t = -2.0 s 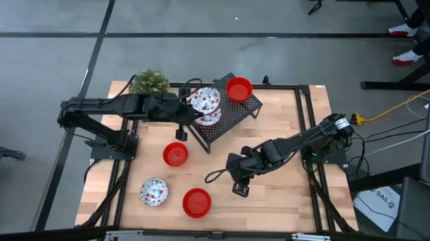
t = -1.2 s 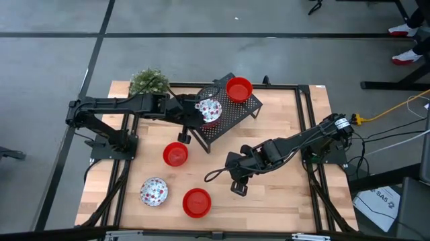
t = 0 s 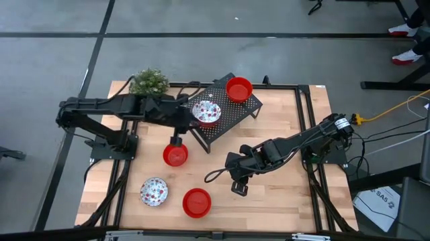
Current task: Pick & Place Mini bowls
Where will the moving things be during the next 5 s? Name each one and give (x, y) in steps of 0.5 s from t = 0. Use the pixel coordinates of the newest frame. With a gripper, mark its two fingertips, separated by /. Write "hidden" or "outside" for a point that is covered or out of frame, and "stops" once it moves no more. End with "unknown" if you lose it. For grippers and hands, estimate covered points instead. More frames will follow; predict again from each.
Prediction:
floral patterned bowl: (154, 191) (154, 191) (154, 191) (154, 191) (154, 191) (154, 191) (154, 191) (155, 191) (155, 190) (157, 185) (161, 178)
robot's left gripper: (200, 122)/(199, 127) (185, 145)/(184, 150) (170, 165)/(169, 170) (149, 183)/(148, 187) (146, 198)/(144, 202) (149, 201)/(146, 207) (151, 199)/(149, 205) (153, 203)/(153, 204) (155, 202)/(155, 203) (154, 198)/(154, 198) (158, 189)/(158, 190)

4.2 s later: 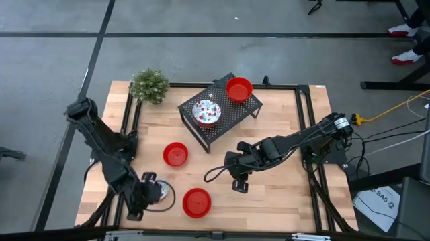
floral patterned bowl: (155, 190) (159, 182) (163, 176) (168, 170) (172, 159) (176, 137) (179, 116) (180, 102) (184, 94) (192, 96) (200, 101)
robot's left gripper: (153, 203)/(153, 203) (156, 192)/(156, 193) (159, 189)/(159, 189) (165, 186)/(165, 186) (169, 172)/(169, 172) (172, 150)/(172, 150) (178, 129)/(178, 129) (180, 116)/(180, 116) (186, 106)/(186, 107) (195, 109)/(195, 110) (203, 114)/(203, 114)

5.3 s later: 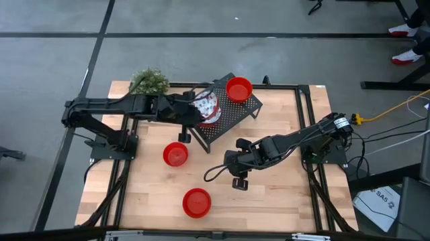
robot's left gripper: (205, 119)/(205, 119) (203, 118)/(203, 119) (205, 123)/(205, 123) (204, 120)/(204, 123) (206, 116)/(206, 120) (196, 132)/(195, 136) (179, 153)/(178, 157) (171, 161)/(170, 165) (173, 166)/(172, 169) (165, 165)/(164, 168) (165, 164)/(164, 166)
robot's right gripper: (231, 171)/(231, 165) (231, 171)/(231, 165) (231, 171)/(231, 165) (231, 171)/(231, 165) (231, 171)/(231, 165) (228, 169)/(229, 164) (221, 167)/(221, 162) (215, 161)/(215, 155) stops

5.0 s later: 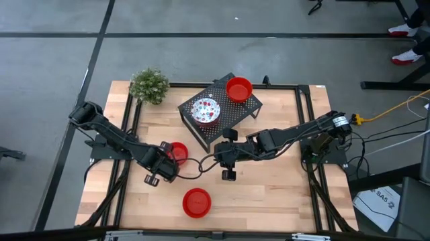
red bowl: (175, 154) (175, 154) (175, 155) (175, 156) (177, 160) (183, 166) (190, 169) (195, 169) (206, 164) (222, 142) (235, 101)
robot's left gripper: (165, 164)/(164, 166) (170, 165)/(169, 167) (171, 166)/(170, 168) (172, 167)/(172, 168) (173, 172)/(173, 172) (177, 175)/(176, 175) (181, 179)/(181, 179) (188, 174)/(187, 175) (195, 161)/(193, 164) (197, 159)/(195, 162) (200, 153)/(198, 156)
robot's right gripper: (214, 159)/(215, 153) (214, 159)/(215, 153) (214, 159)/(215, 153) (214, 159)/(215, 153) (211, 164)/(211, 158) (204, 165)/(202, 156) (203, 172)/(198, 159) (203, 176)/(200, 172) (211, 176)/(211, 176) (223, 155)/(223, 155) (228, 115)/(228, 115)

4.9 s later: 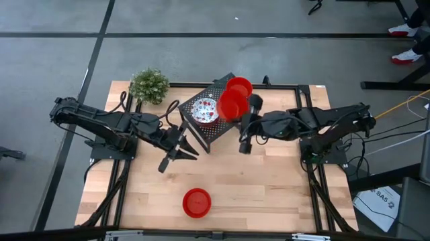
red bowl: (232, 105) (245, 85) (251, 78) (249, 76) (242, 82) (241, 84) stops
robot's left gripper: (199, 155)/(197, 158) (201, 146)/(201, 150) (202, 144)/(201, 148) (202, 144)/(201, 147) (204, 146)/(204, 149) (206, 147)/(205, 151) (206, 147)/(205, 151) (206, 147)/(205, 150) (205, 149)/(205, 152) (204, 156)/(203, 159) (192, 176)/(191, 179)
robot's right gripper: (226, 122)/(226, 122) (234, 99)/(234, 99) (240, 90)/(241, 90) (242, 84)/(242, 84) (234, 90)/(234, 90) (232, 92)/(233, 92) (232, 92)/(235, 88) (230, 95)/(235, 89) (228, 103)/(231, 97) (228, 114)/(231, 107) (229, 137)/(231, 130)

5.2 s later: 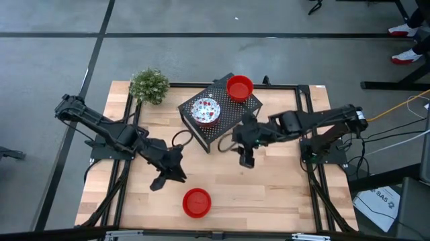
robot's left gripper: (186, 179)/(185, 181) (179, 169)/(179, 172) (184, 177)/(184, 180) (187, 179)/(186, 182) (191, 186)/(190, 189) (193, 187)/(192, 190) (194, 188)/(194, 191) (195, 188)/(195, 191) (195, 189)/(194, 192) stops
robot's right gripper: (231, 148)/(232, 140) (237, 172)/(237, 162) (239, 183)/(239, 173) (232, 186)/(233, 177) (231, 206)/(232, 197) (233, 208)/(234, 199) (232, 206)/(233, 197) stops

